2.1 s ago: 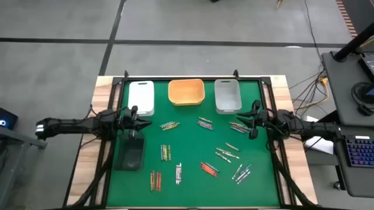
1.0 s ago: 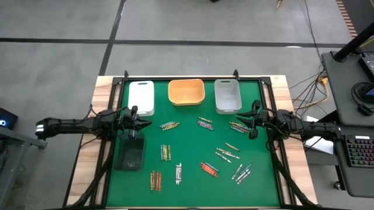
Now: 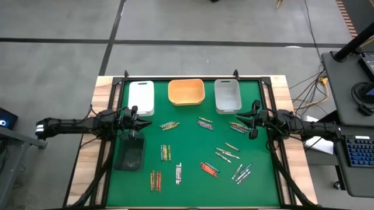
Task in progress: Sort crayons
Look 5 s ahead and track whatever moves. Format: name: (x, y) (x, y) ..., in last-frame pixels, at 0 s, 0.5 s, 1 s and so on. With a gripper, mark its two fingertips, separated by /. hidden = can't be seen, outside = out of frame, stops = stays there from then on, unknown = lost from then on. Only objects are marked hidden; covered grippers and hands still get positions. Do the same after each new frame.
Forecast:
robot's left gripper: (152, 123)/(152, 123) (152, 123)/(152, 123) (152, 123)/(152, 123) (152, 123)/(152, 123) (152, 121)/(152, 121) (150, 116)/(150, 116) (146, 105)/(146, 105) (150, 106)/(150, 106) (168, 111)/(168, 111) (171, 117)/(171, 117) (171, 118)/(171, 118)
robot's right gripper: (234, 119)/(235, 117) (234, 119)/(235, 117) (234, 119)/(235, 117) (234, 119)/(235, 117) (234, 119)/(235, 117) (234, 119)/(235, 117) (236, 112)/(236, 111) (230, 116)/(231, 115) (229, 128)/(230, 127) (234, 141)/(235, 140) (228, 143)/(230, 142)

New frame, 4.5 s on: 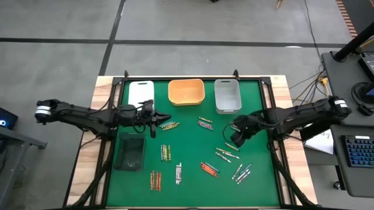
yellow crayon: (232, 146) (232, 146) (232, 146) (232, 146) (232, 146) (232, 146) (232, 147) (231, 147) (230, 145) hidden (187, 97)
robot's left gripper: (171, 117)/(171, 117) (171, 118)/(171, 118) (171, 117)/(171, 117) (171, 116)/(171, 116) (171, 115)/(171, 115) (171, 115)/(171, 115) (171, 115)/(171, 115) (171, 115)/(171, 115) (171, 115)/(171, 115) (168, 115)/(168, 115) (160, 112)/(160, 112)
robot's right gripper: (234, 141)/(235, 140) (228, 143)/(230, 142) (228, 146)/(229, 144) (229, 148)/(230, 146) (227, 147)/(230, 143) (226, 146)/(228, 143) (225, 146)/(226, 144) (225, 145)/(225, 145) (222, 141)/(222, 141) (199, 122)/(199, 122) (180, 89)/(180, 89)

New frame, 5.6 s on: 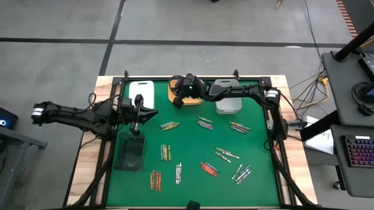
robot's left gripper: (159, 112)/(159, 112) (159, 113)/(159, 113) (161, 113)/(161, 113) (165, 116)/(165, 116) (173, 131)/(173, 131) (167, 136)/(167, 136) (169, 138)/(169, 138) (173, 133)/(173, 133) (174, 131)/(174, 131) (171, 130)/(172, 133) (172, 130)/(173, 135)
robot's right gripper: (173, 88)/(173, 88) (183, 83)/(183, 83) (182, 85)/(183, 83) (187, 93)/(188, 91) (206, 123)/(206, 121) (212, 139)/(212, 137) (218, 128)/(218, 126) (211, 131)/(211, 129) (208, 127)/(208, 125) (209, 131)/(209, 129) (210, 132)/(210, 130)

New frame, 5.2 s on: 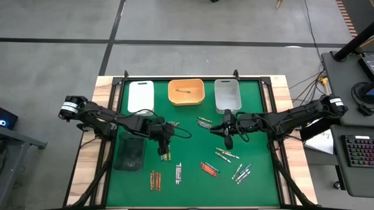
robot's left gripper: (169, 137)/(170, 142) (167, 159)/(169, 162) (171, 170)/(174, 172) (161, 178)/(164, 180) (160, 178)/(163, 179) (159, 176)/(162, 178) (158, 177)/(161, 178) (160, 177)/(163, 179) (163, 179)/(163, 179) (160, 174)/(160, 174) (142, 155)/(142, 155)

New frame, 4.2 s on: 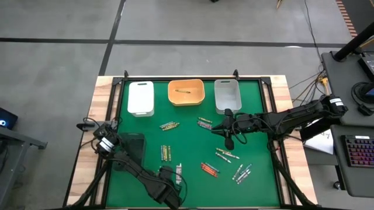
robot's left gripper: (165, 182)/(165, 182) (156, 167)/(156, 167) (133, 147)/(133, 147) (127, 143)/(127, 143) (124, 142)/(125, 143) (130, 142)/(131, 143) (149, 125)/(149, 125) (159, 121)/(159, 121) (169, 111)/(169, 111) stops
robot's right gripper: (212, 132)/(212, 130) (211, 132)/(211, 130) (210, 131)/(210, 129) (209, 130)/(209, 128) (209, 130)/(209, 127) (209, 129)/(209, 127) (210, 128)/(210, 126) (217, 132)/(218, 130) (229, 140)/(230, 138) (242, 150)/(242, 148) (238, 157)/(240, 153)

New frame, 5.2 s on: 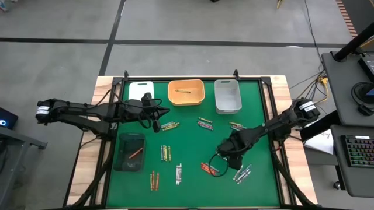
pale yellow crayon: hidden hidden (223, 151) (223, 151) (225, 142) hidden hidden (227, 128) stops
robot's right gripper: (236, 158)/(237, 153) (233, 159)/(234, 153) (235, 158)/(236, 153) (235, 156)/(235, 156) (235, 155)/(235, 155) (220, 139)/(220, 139) (217, 102)/(217, 102) (231, 91)/(231, 91) (226, 94)/(226, 94) (224, 96)/(226, 95) (222, 91)/(224, 90)

